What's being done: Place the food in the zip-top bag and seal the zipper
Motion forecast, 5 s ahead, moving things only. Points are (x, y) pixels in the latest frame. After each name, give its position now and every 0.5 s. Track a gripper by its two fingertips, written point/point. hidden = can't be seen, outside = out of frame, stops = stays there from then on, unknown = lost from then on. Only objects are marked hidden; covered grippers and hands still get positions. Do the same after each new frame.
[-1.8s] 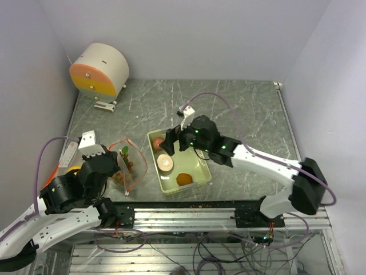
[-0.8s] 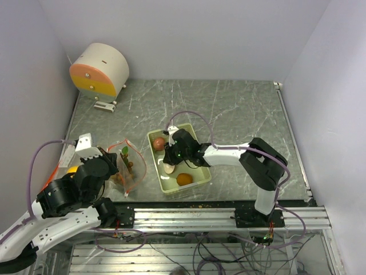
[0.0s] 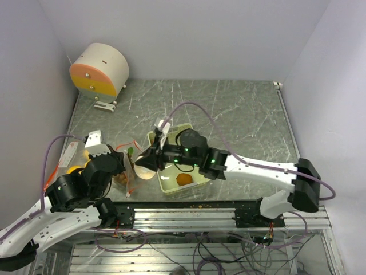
clear zip-top bag with orange zipper: (127, 168) (131, 164) (135, 166) (136, 168) (135, 168) (135, 168) (133, 167) (133, 168) stops
cream and tan mushroom: (145, 169) (142, 169) (140, 175) (140, 177) (140, 177) (139, 177) (138, 177) (138, 178) stops
orange-brown oval food: (184, 179) (184, 179) (184, 179) (184, 179) (182, 178) (173, 167) (146, 163) (138, 163) (138, 165) stops
robot's right gripper: (137, 160)/(139, 157) (132, 153)/(143, 144) (156, 156)/(175, 144) (175, 169)/(194, 162) (177, 182)/(188, 177) (162, 165)/(172, 158) (133, 168)/(139, 157) (139, 156)/(153, 140) (161, 140)/(179, 136) (154, 144)/(170, 141) (157, 145)/(165, 143)

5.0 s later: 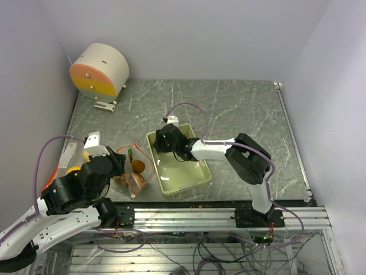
clear zip-top bag with orange zipper: (133, 170) (133, 170) (132, 170) (133, 170) (134, 171) (138, 159) (142, 143) (140, 138) (139, 149) (140, 164) (143, 170)
orange-brown oval food: (137, 166) (137, 167) (137, 167) (137, 168) (137, 168) hidden hidden (143, 141) (145, 153) (147, 168) hidden
red round fruit: hidden hidden (136, 165) (140, 168) (144, 172) (145, 162) (145, 149) (140, 144) (140, 150) (142, 159) (145, 164)
bunch of small tan fruits with leaf: (122, 175) (123, 175) (123, 175) (123, 175) (122, 175) (129, 163) (136, 147) (138, 141) (137, 158) (136, 181) (141, 192)
robot's left gripper: (124, 156)/(124, 156) (124, 156)/(124, 156) (126, 156)/(126, 156) (126, 156)/(126, 156) (126, 154)/(126, 154) (127, 151)/(131, 151) (124, 155)/(142, 157) (137, 160)/(153, 162) (145, 160)/(148, 160) (138, 154)/(138, 154) (146, 170)/(146, 170)
robot's right gripper: (157, 145)/(166, 143) (164, 146)/(173, 141) (134, 171)/(140, 161) (137, 163)/(153, 146) (148, 160)/(161, 148) (147, 152)/(148, 152) (151, 128)/(151, 128) (144, 123)/(144, 123) (144, 125)/(145, 125) (153, 134)/(160, 131) (157, 160)/(153, 140)

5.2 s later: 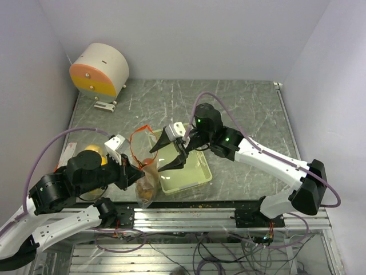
clear zip-top bag with orange zipper: (145, 168) (143, 168) (141, 169) (141, 168) (141, 167) (141, 166) (141, 169) (142, 173) stops
orange-brown oval food: hidden hidden (150, 175) (151, 176) (152, 178) (152, 179) (154, 183) (156, 183) (154, 178) stops
red round fruit: (148, 165) (144, 166) (141, 167) (142, 166) (143, 165) (145, 167) (147, 169) (151, 172) hidden hidden hidden
bunch of small tan fruits with leaf: (146, 191) (140, 189) (135, 186) (133, 185) (132, 184) (131, 181) (133, 186) stops
robot's left gripper: (144, 173)/(144, 173) (140, 175)/(140, 175) (125, 163)/(140, 173) (116, 154)/(131, 168) (127, 148)/(143, 162) (134, 153)/(134, 153) (137, 155)/(139, 157) (142, 158)/(142, 158) stops
robot's right gripper: (158, 170)/(150, 153) (150, 175)/(144, 165) (144, 162)/(144, 161) (145, 157)/(145, 157) (148, 161)/(148, 160) (151, 164)/(150, 163) (152, 167)/(151, 167) (152, 168)/(151, 162) (155, 158)/(153, 145) (144, 158)/(141, 150) (141, 156)/(139, 151)

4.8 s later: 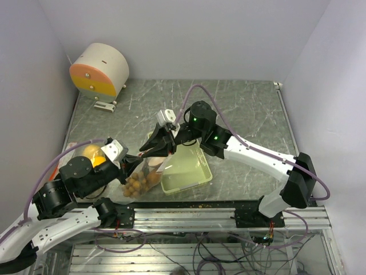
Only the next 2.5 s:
clear zip-top bag with orange zipper: (143, 175) (143, 175) (135, 174) (127, 168) (119, 163) (135, 158)
orange-brown oval food: (153, 178) (153, 178) (146, 178) (137, 172) (130, 162) (145, 158)
bunch of small tan fruits with leaf: (136, 184) (135, 185) (126, 184) (116, 177) (116, 176) (131, 171)
robot's left gripper: (143, 159)/(143, 159) (142, 159)/(142, 159) (129, 156)/(129, 156) (108, 148)/(108, 148) (113, 142)/(113, 142) (100, 131)/(123, 127)
robot's right gripper: (141, 156)/(139, 151) (140, 153)/(140, 152) (147, 147)/(146, 146) (167, 140)/(167, 139) (169, 136)/(177, 121) (174, 127)/(189, 117)

